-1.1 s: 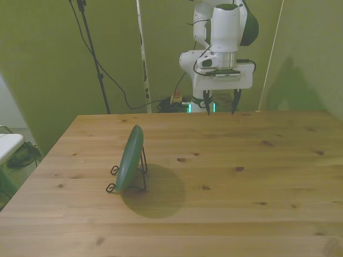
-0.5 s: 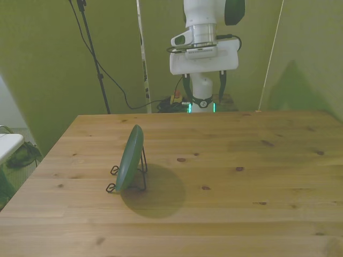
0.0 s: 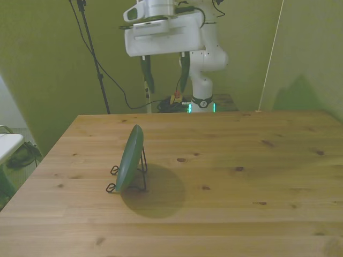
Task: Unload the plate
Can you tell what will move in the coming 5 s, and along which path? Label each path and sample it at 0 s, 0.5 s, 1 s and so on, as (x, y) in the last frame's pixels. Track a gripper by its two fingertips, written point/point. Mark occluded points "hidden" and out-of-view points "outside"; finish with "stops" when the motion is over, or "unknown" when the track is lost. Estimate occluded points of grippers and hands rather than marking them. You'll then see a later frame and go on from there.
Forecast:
green plate: (130, 158) (130, 158) (130, 158) (130, 158) (130, 158) (130, 158) (130, 158) (129, 158) (128, 157) (117, 129) (139, 93)
robot gripper: (153, 93)/(182, 92) (131, 97)/(159, 97) (129, 106)/(158, 102) (117, 120)/(145, 110) (126, 134)/(153, 122) (134, 140)/(158, 129) (136, 140)/(154, 133) (138, 137)/(149, 136) (141, 137)/(145, 135) (135, 106)/(139, 105) (160, 72)/(164, 72)

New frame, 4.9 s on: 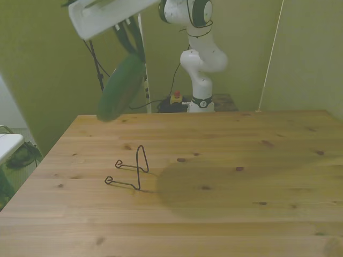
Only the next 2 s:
green plate: (121, 87) (208, 117) (189, 153) (186, 154) (185, 155)
robot gripper: (141, 63)/(145, 63) (235, 109)/(237, 110) (213, 157)/(216, 159) (209, 160)/(213, 162) (207, 158)/(213, 161)

